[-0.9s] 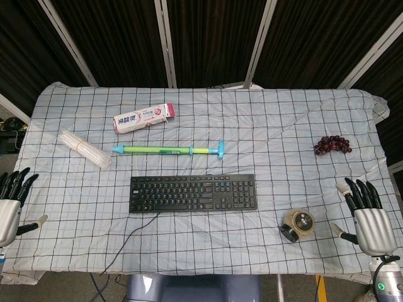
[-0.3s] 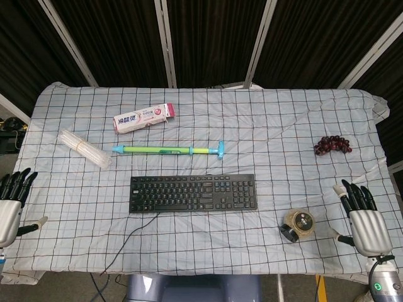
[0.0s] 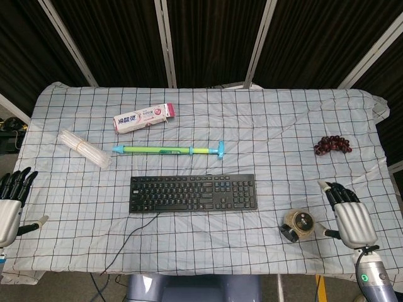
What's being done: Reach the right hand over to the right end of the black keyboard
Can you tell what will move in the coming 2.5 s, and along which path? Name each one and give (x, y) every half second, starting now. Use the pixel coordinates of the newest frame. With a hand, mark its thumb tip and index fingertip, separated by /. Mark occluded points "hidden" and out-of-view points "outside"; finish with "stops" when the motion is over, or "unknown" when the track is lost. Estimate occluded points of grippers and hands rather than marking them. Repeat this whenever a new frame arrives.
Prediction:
right hand: (315, 223)/(319, 181) (292, 215)/(290, 185) (258, 211)/(256, 187) (250, 210)/(246, 187) (245, 211)/(242, 188) (243, 212)/(241, 189)

